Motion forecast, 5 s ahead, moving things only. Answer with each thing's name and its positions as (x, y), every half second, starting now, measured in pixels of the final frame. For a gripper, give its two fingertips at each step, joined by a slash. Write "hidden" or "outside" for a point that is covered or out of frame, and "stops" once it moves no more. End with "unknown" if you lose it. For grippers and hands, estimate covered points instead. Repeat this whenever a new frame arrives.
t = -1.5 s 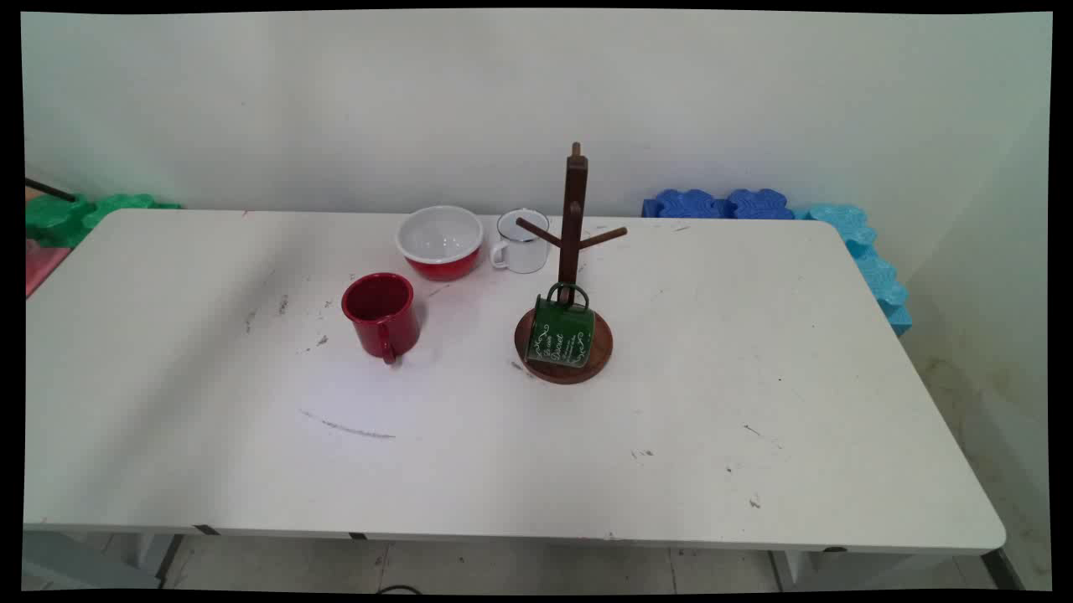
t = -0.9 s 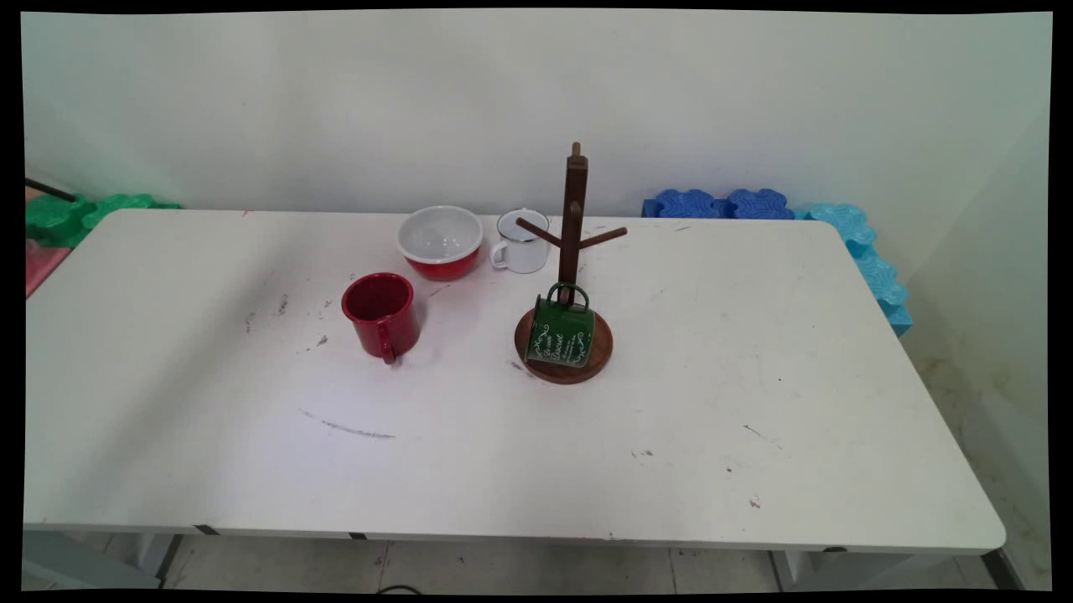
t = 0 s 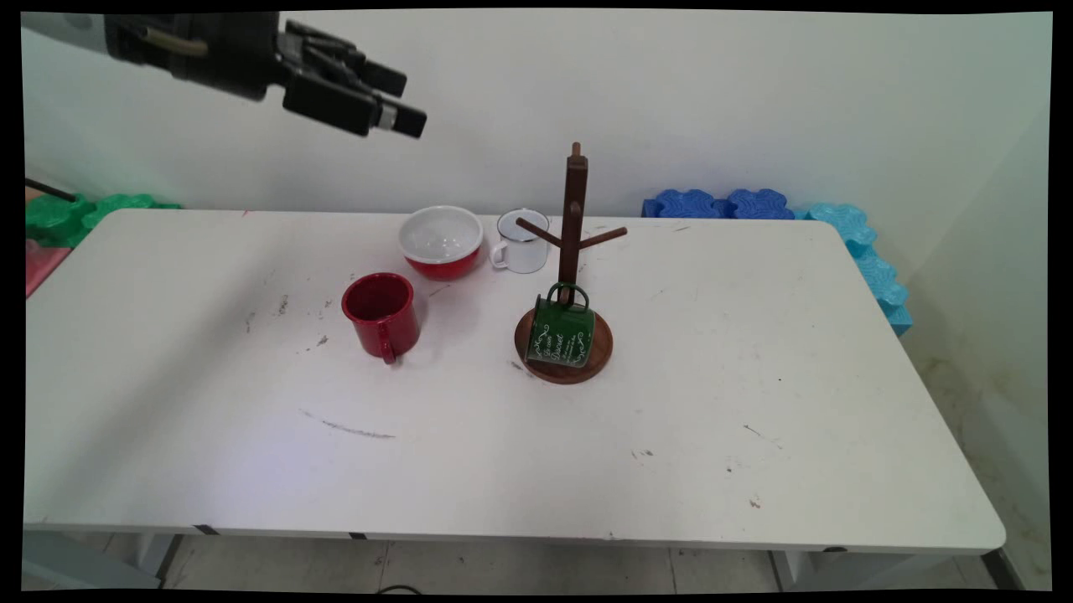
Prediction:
robot gripper: (421, 126)/(402, 85) (430, 168)/(412, 132) (440, 211)/(422, 178) (452, 251)/(433, 221) (474, 280)/(453, 254) (495, 304)/(472, 280) (514, 318)/(490, 299) (535, 323)/(510, 306) (547, 327)/(523, 312) (549, 331)/(527, 316) (549, 334)/(531, 321)

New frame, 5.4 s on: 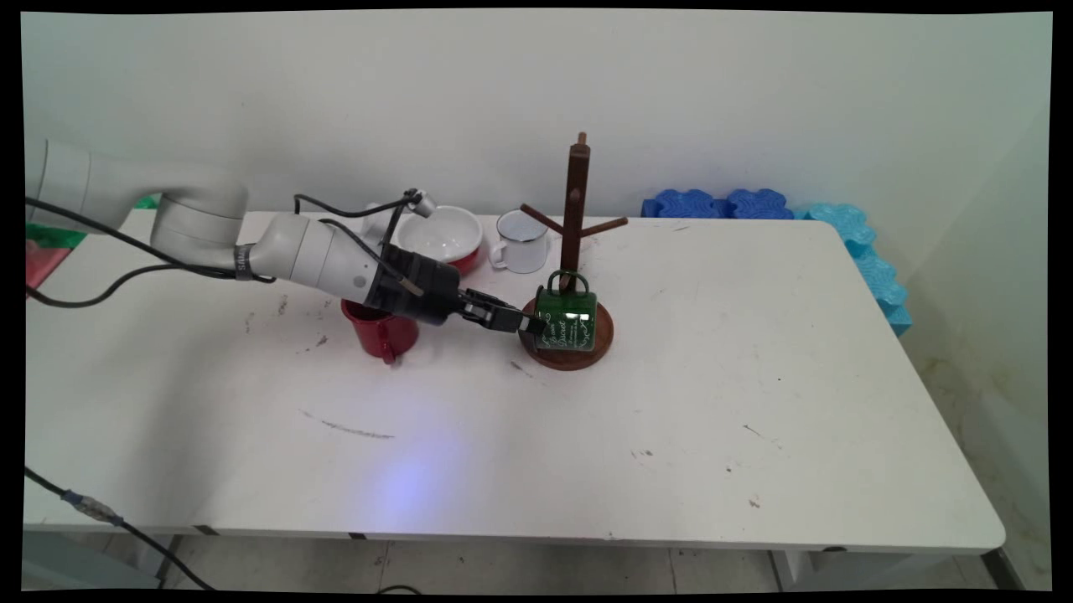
green mug: (567, 317) (564, 318) (565, 317) (569, 312) (562, 318) (549, 330) (531, 340) (506, 348) (486, 345) (460, 343) (444, 338)
robot gripper: (543, 328)/(538, 325) (540, 330)/(535, 327) (542, 328)/(536, 325) (546, 322)/(541, 319) (536, 330)/(531, 325) (520, 340)/(518, 335) (501, 350)/(499, 344) (473, 358)/(473, 351) (452, 354)/(454, 347) (426, 350)/(430, 343) (411, 342)/(414, 337)

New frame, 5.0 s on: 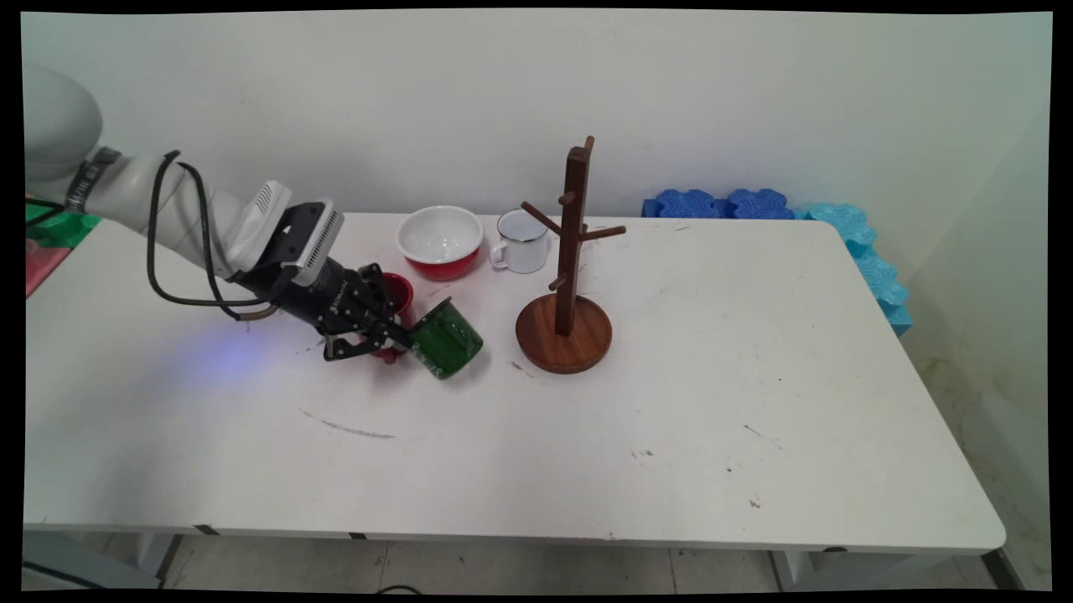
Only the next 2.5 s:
green mug: (444, 338) (451, 329) (463, 328) (474, 334) (485, 340) (469, 349)
robot gripper: (411, 342)/(414, 337) (415, 332)/(419, 327) (428, 333)/(431, 328) (440, 339)/(443, 334) (449, 345)/(453, 340) (430, 376)/(459, 318)

